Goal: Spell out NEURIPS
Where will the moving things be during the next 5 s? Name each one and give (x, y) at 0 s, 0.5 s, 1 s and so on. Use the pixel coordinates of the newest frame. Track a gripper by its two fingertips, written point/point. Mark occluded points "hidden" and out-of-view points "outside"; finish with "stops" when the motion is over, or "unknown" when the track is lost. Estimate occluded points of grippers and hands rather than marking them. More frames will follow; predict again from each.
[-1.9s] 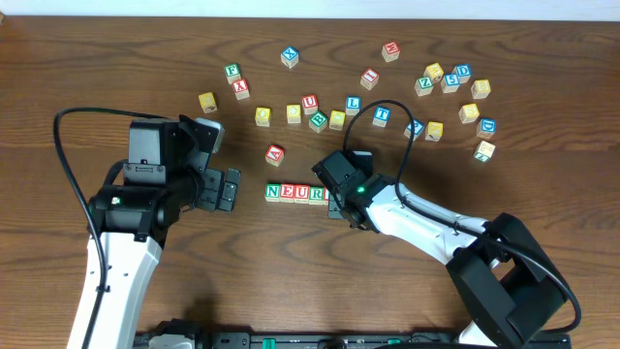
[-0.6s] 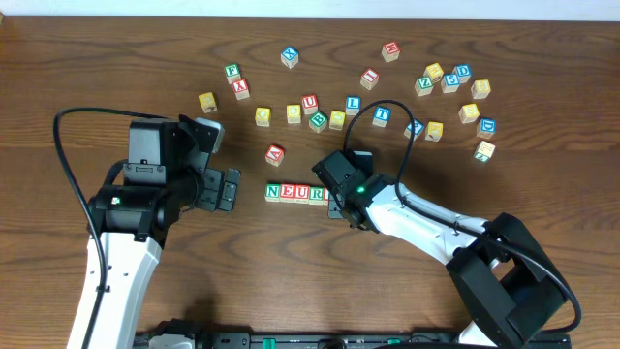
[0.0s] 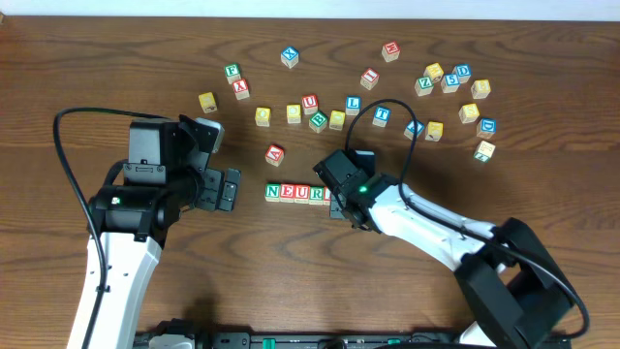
right gripper: (336, 201)/(357, 201) (339, 196)/(360, 196) (341, 202)/(360, 203) (342, 207)/(359, 209) (338, 212)/(352, 214) (338, 210)/(352, 212) stops

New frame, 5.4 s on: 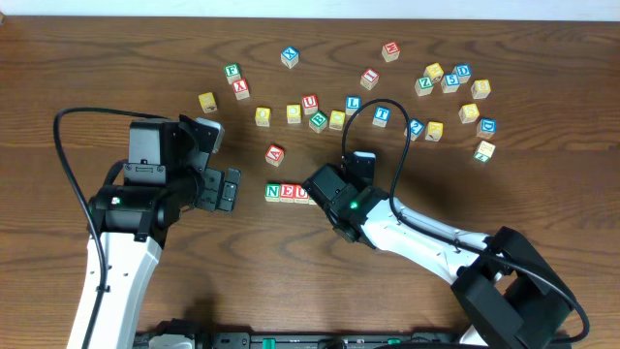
right gripper: (336, 205)/(350, 207) (336, 204)/(350, 206) (338, 202)/(352, 204) (339, 201)/(353, 203) (337, 200)/(351, 202) (352, 194)/(366, 196) (375, 168)/(390, 171) (409, 139)/(431, 141) (434, 121)/(461, 123) (452, 110)/(483, 111) (471, 99)/(504, 100)

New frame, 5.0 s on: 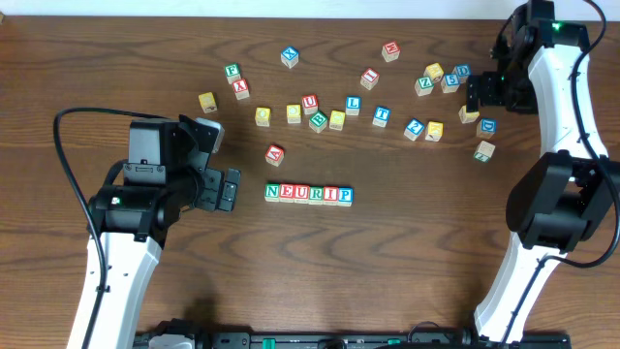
yellow S block: (469, 113) (469, 113) (469, 113) (469, 113) (469, 113) (469, 113) (469, 113) (469, 113) (457, 113) (434, 110) (376, 167)
right gripper: (471, 99)/(504, 100) (462, 98)/(493, 98) (450, 104)/(480, 100) (448, 106)/(476, 100) (450, 106)/(476, 101) (453, 108)/(477, 103) (456, 110)/(478, 105) (460, 112)/(478, 108) (448, 112)/(466, 110) (425, 109)/(444, 108) (366, 168)/(385, 165)

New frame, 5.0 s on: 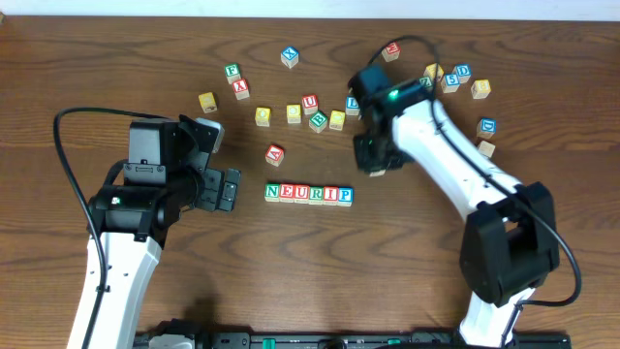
yellow S block: (376, 167) (368, 193) hidden hidden hidden hidden hidden hidden hidden hidden (365, 199)
right gripper: (366, 168)/(385, 165) (358, 194)/(377, 192) (356, 195)/(375, 194) (356, 198)/(374, 197) (355, 198)/(374, 197) (355, 199)/(373, 198) (354, 199)/(373, 198) (354, 200)/(375, 199) (354, 199)/(377, 199) (362, 195)/(383, 196) (375, 190)/(392, 192)

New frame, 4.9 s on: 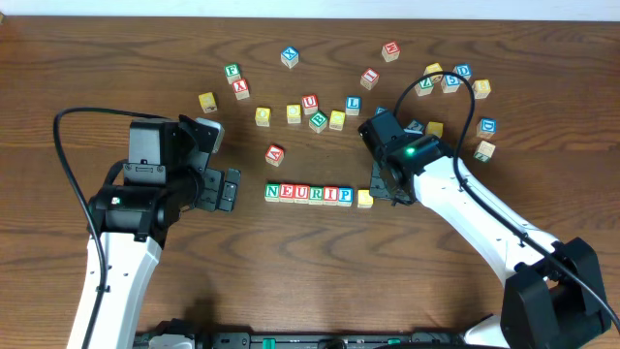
right gripper: (376, 189)/(392, 191) (374, 194)/(389, 196) (371, 196)/(386, 198) (368, 197)/(383, 200) stops

